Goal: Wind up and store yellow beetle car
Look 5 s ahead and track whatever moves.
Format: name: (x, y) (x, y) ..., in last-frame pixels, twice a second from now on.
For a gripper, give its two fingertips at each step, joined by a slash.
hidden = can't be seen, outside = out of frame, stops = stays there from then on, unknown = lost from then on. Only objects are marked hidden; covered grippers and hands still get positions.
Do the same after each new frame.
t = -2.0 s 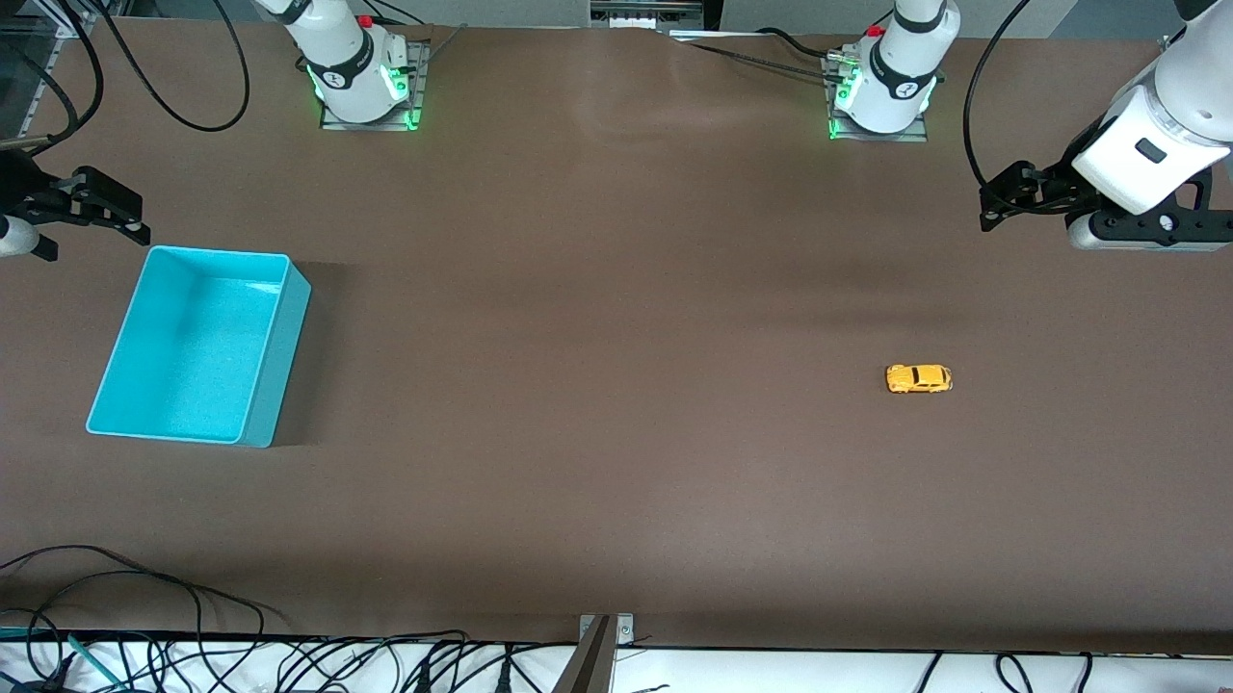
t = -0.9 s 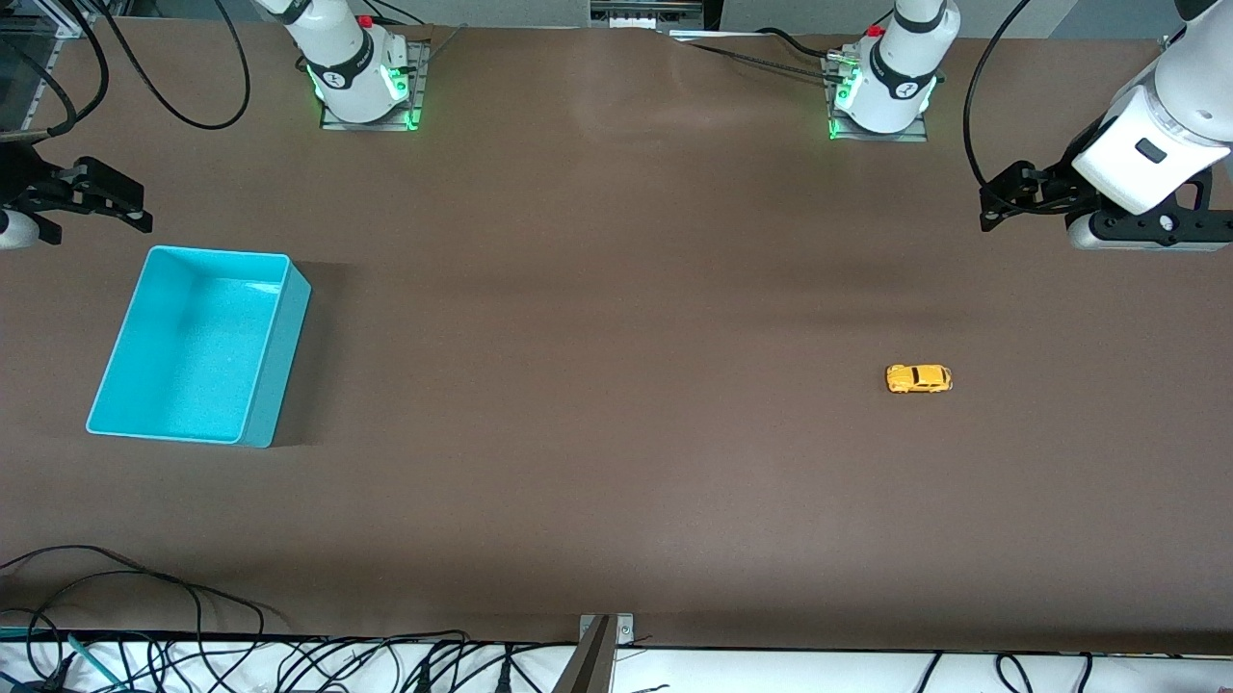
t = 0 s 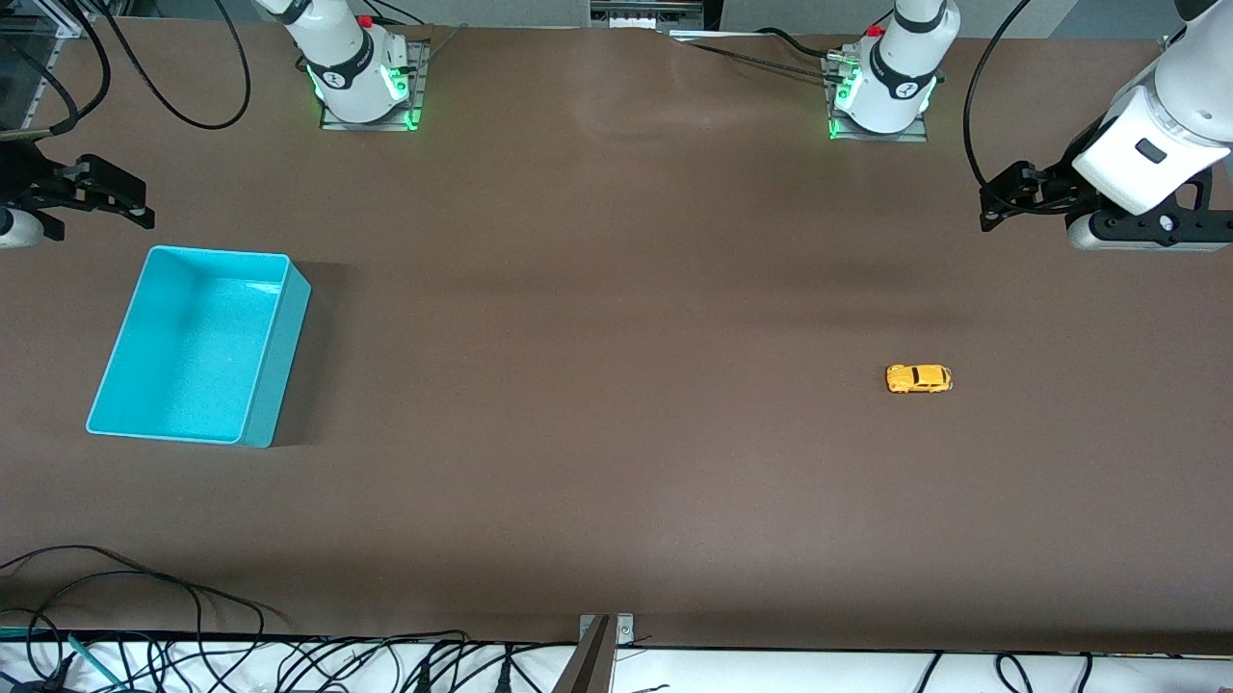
robot's left gripper: (987, 222)/(1065, 224) (988, 222)/(1065, 224) (988, 222)/(1065, 224) (988, 234)/(1065, 237) (992, 242)/(1065, 269) (986, 268)/(1033, 322) (948, 327)/(970, 384) (931, 339)/(940, 391) (925, 358)/(931, 406) (916, 364)/(920, 399) (916, 368)/(918, 391)

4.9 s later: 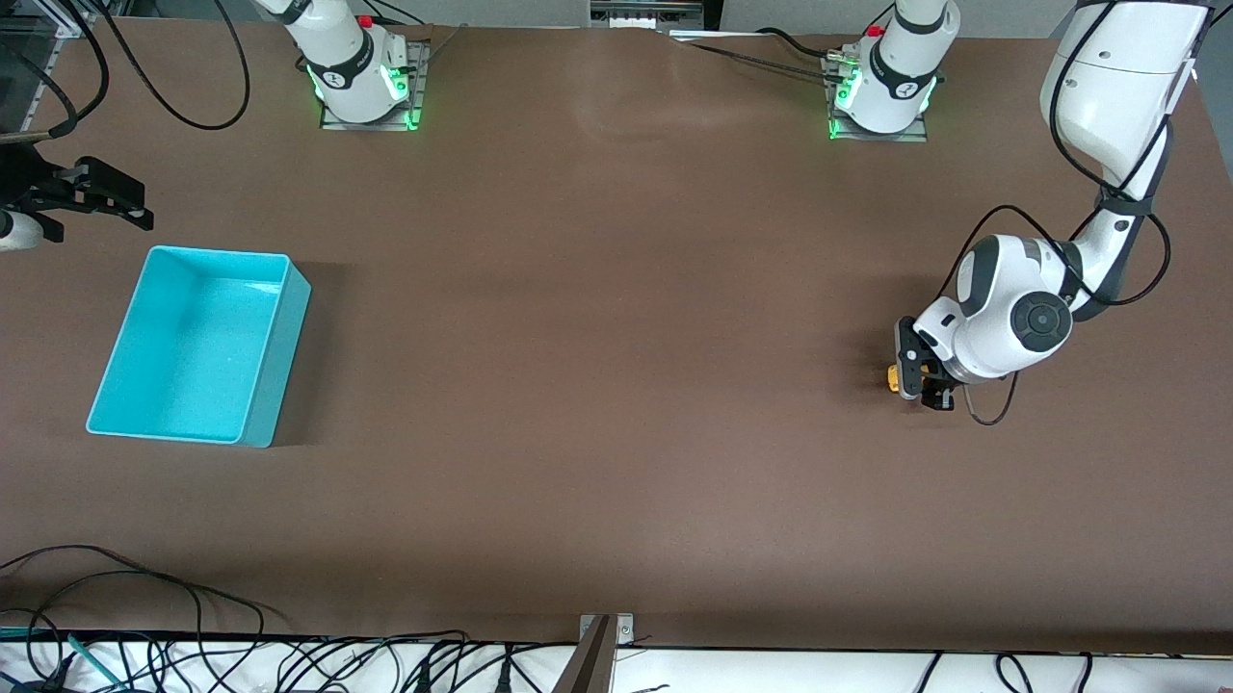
yellow beetle toy car: (919, 379) (922, 377) (941, 377) (970, 375) (1002, 374) (1024, 373) (1033, 373) (1041, 372) stops
robot's left gripper: (915, 368)/(918, 391) (918, 367)/(920, 390) (936, 366)/(939, 389) (966, 365)/(968, 388) (998, 364)/(1001, 387) (1021, 364)/(1023, 387) (1028, 364)/(1030, 387) (1035, 364)/(1036, 387) (1046, 365)/(1047, 387) (1051, 364)/(1053, 387) (1069, 347)/(1070, 387)

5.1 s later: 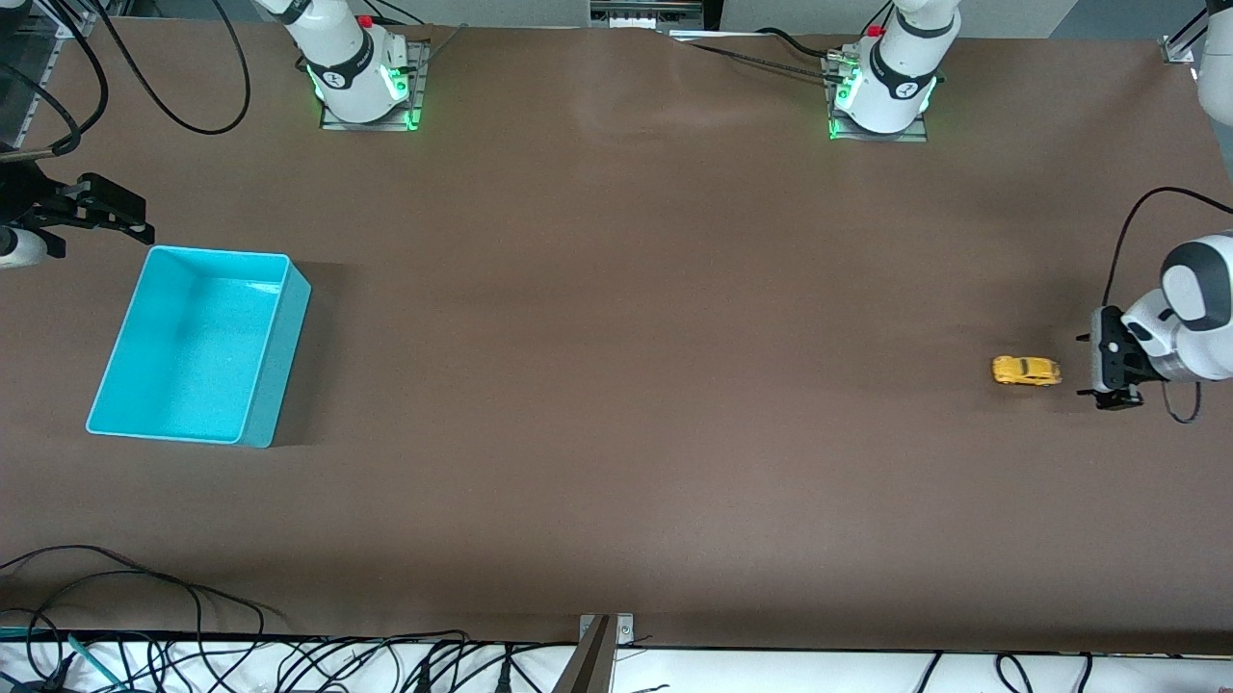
yellow beetle toy car: (1027, 370) (819, 364) (493, 365) (360, 377) (349, 379) stops
robot's left gripper: (1084, 344)/(1085, 393) (1116, 334)/(1124, 389) (1119, 307)/(1136, 367) (1094, 292)/(1116, 354) (1031, 260)/(1065, 318) (986, 218)/(1045, 265) (1011, 221)/(1092, 235) (1017, 209)/(1095, 219) (1020, 208)/(1098, 217) stops
robot's right gripper: (66, 249)/(148, 237) (66, 249)/(147, 237) (66, 249)/(147, 237) (51, 248)/(133, 235) (48, 249)/(130, 235) (74, 264)/(152, 250) (179, 313)/(247, 293) (254, 342)/(311, 315) (279, 374)/(321, 333) (313, 404)/(340, 357) (340, 405)/(362, 358)

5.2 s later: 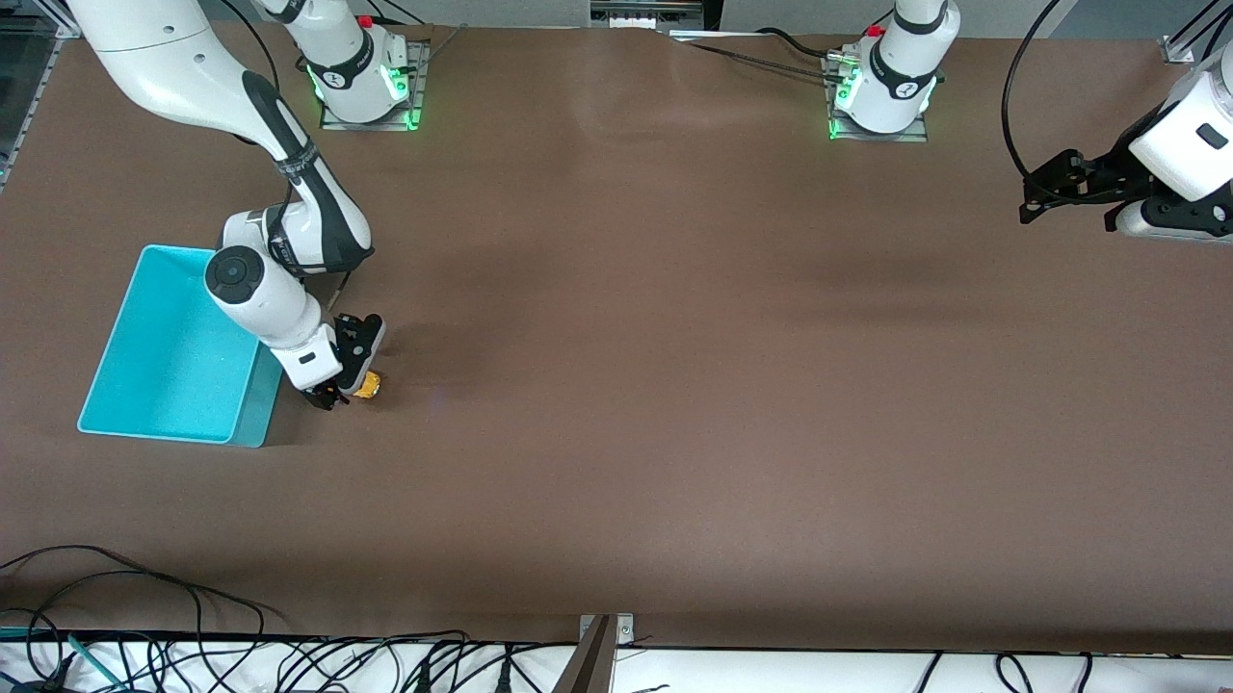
yellow beetle toy car: (349, 379) (348, 380) (345, 380) (329, 373) (295, 342) (232, 318) (180, 305) (206, 320) (214, 323) stops
robot's right gripper: (345, 400)/(366, 355) (347, 397)/(363, 361) (347, 395)/(356, 372) (327, 387)/(336, 363) (295, 355)/(302, 329) (221, 331)/(224, 304) (183, 321)/(181, 296) (214, 336)/(210, 313) (216, 335)/(212, 309) (210, 344)/(206, 299) (193, 357)/(198, 307)

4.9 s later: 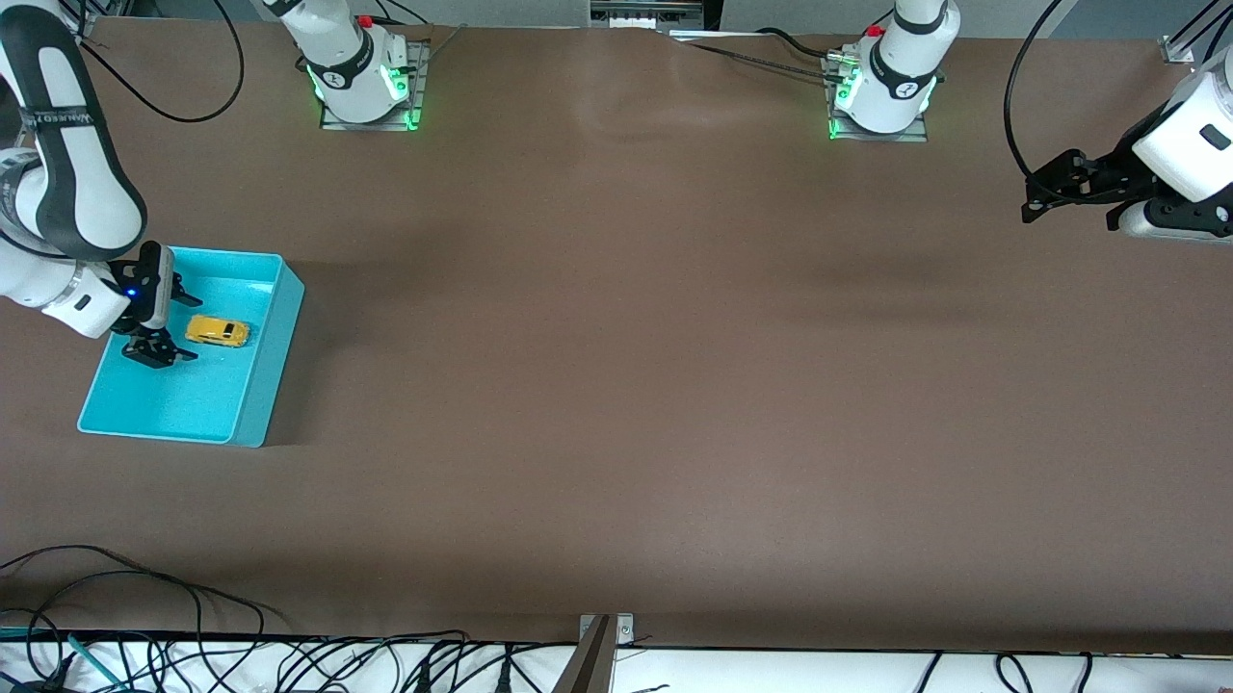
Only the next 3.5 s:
robot's right gripper: (194, 356)/(198, 307) (191, 349)/(214, 295) (193, 312)/(237, 262) (201, 276)/(262, 238) (149, 238)/(224, 215) (136, 247)/(214, 232) (129, 237)/(208, 228) (110, 233)/(191, 227)

